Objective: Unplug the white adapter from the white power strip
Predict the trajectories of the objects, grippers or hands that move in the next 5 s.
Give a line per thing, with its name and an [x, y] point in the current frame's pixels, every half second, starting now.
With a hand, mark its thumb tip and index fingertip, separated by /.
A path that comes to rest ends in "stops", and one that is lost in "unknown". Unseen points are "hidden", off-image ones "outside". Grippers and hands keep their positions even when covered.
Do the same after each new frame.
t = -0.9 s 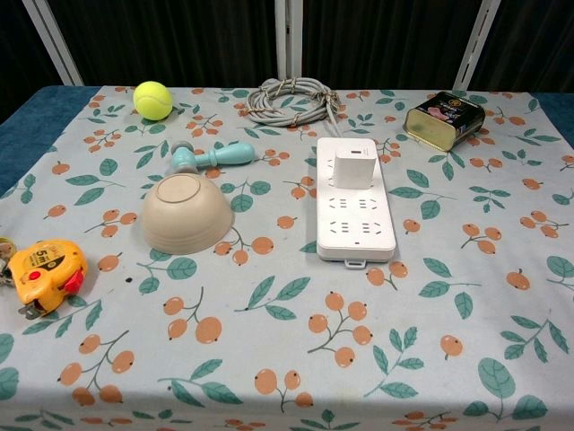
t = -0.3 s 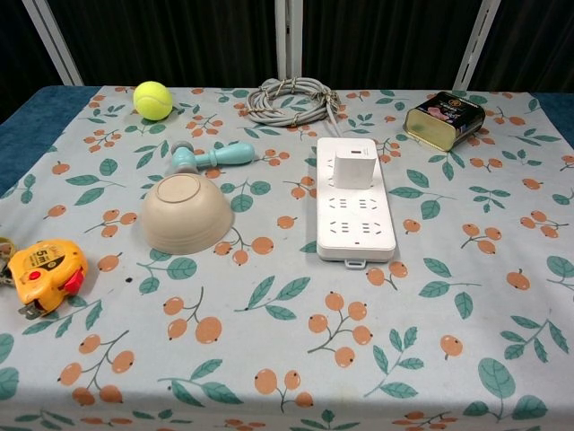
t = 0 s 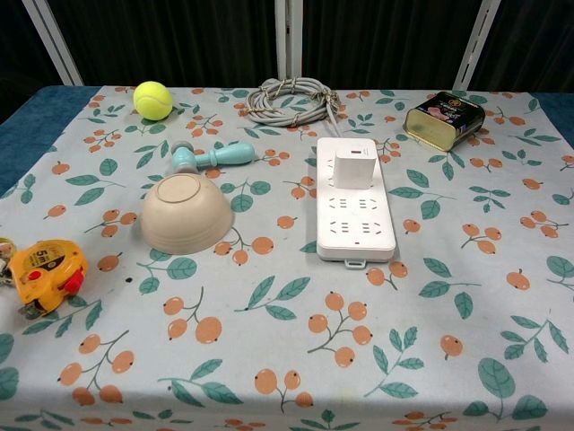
white adapter: [354, 167] [354, 167] [354, 167] [354, 167] [354, 167] [355, 167] [357, 166] [364, 165] [373, 141] [419, 141] [409, 171]
white power strip: [353, 198] [353, 198] [353, 198] [353, 198] [353, 198] [353, 198] [355, 198] [356, 198] [355, 198] [345, 200] [342, 200]
left robot hand: outside [242, 267]/[322, 207] [290, 280]/[365, 227] [297, 287]/[369, 232] [301, 290]/[372, 234] [302, 290]/[372, 234] [300, 287]/[368, 230] [296, 282]/[363, 226] [294, 281]/[360, 224] [276, 249]/[342, 187] [144, 148]/[183, 71]
right robot hand: outside [441, 125]/[381, 50] [381, 157]/[328, 100] [371, 172]/[323, 126] [362, 178]/[329, 154] [357, 179]/[333, 165] [358, 175]/[336, 160] [368, 169]/[345, 152] [380, 144]/[357, 125] [428, 141]/[405, 124] [455, 153]/[420, 108]

